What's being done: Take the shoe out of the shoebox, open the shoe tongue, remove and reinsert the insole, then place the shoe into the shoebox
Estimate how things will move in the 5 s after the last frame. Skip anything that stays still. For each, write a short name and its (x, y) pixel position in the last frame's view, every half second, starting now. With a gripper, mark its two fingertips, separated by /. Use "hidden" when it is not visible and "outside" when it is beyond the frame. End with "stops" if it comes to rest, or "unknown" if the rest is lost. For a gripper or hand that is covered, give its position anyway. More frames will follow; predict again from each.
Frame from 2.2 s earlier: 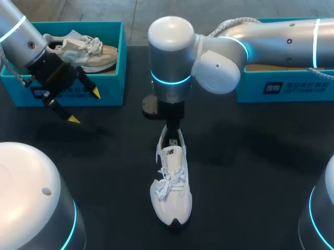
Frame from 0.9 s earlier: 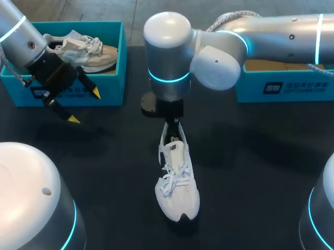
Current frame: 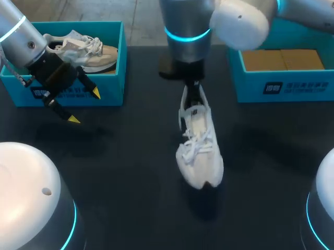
white sneaker: (200, 141) (204, 136) (224, 121) (243, 106) (262, 92) (277, 77) (292, 62) (307, 45) (316, 35) (320, 32) (323, 24)
robot's right gripper: (194, 97)/(195, 93) (201, 91)/(201, 87) (212, 86)/(212, 82) (233, 67)/(232, 63) (245, 53)/(244, 49) (251, 50)/(250, 46) (270, 32)/(269, 28) (293, 12)/(292, 8) (306, 1)/outside outside outside

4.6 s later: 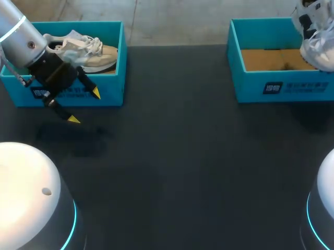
white sneaker: (321, 31) (324, 22) (325, 18) (311, 12) (304, 10) (300, 8) (297, 10) (297, 18) (295, 25) (292, 32) (292, 40)
robot's right gripper: outside outside outside outside outside outside outside outside outside (333, 26)/outside outside

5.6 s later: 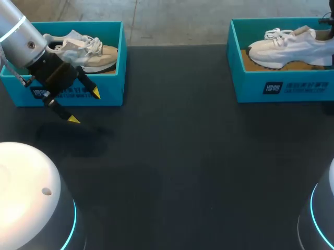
white sneaker: (293, 49) (293, 53) (293, 57) (293, 61) (294, 65) (294, 69) (292, 71) (291, 72) stops
robot's right gripper: outside outside outside outside outside (333, 66)/outside (330, 69)/(333, 69) (327, 72)/(331, 71) (326, 74)/(330, 73) (325, 74)/(329, 74) (320, 73)/(331, 72)

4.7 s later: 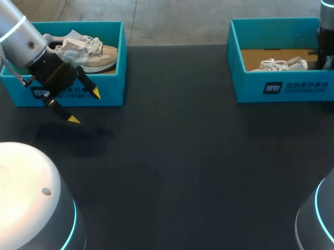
robot's left gripper: (97, 99)/(79, 121) (97, 99)/(79, 121) (97, 99)/(79, 121) (97, 99)/(79, 121) (97, 99)/(79, 121) (97, 99)/(79, 121) (97, 99)/(79, 121) (97, 99)/(79, 121) (97, 99)/(79, 121) (97, 99)/(80, 120) (95, 86)/(84, 108)
robot's right gripper: (322, 75)/(330, 74) (320, 72)/(332, 71) (316, 67)/outside (317, 58)/outside (316, 44)/outside (306, 43)/outside (296, 48)/(325, 47) (288, 58)/(319, 57) (282, 68)/(313, 69) stops

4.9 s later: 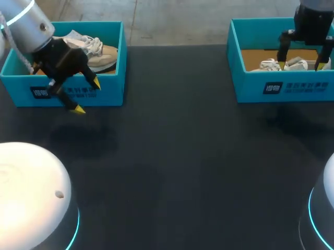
robot's left gripper: (97, 90)/(83, 112) (84, 72)/(83, 91) (68, 58)/(76, 72) (53, 47)/(68, 57) (39, 35)/(58, 41) (30, 28)/(51, 30) (31, 28)/(51, 30) (26, 26)/(48, 29) (19, 22)/(40, 24) (24, 23)/(45, 24) (29, 29)/(50, 29)

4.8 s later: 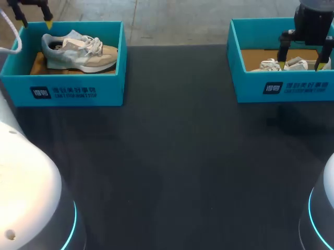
robot's left gripper: (27, 26)/(49, 27) (29, 32)/(50, 33) (31, 36)/(52, 37) (34, 40)/(54, 41) (36, 42)/(56, 43) (39, 45)/(55, 47) (40, 48)/(54, 50) (41, 51)/(54, 52) (41, 52)/(55, 53) (44, 53)/(52, 54) (45, 53)/(50, 53)

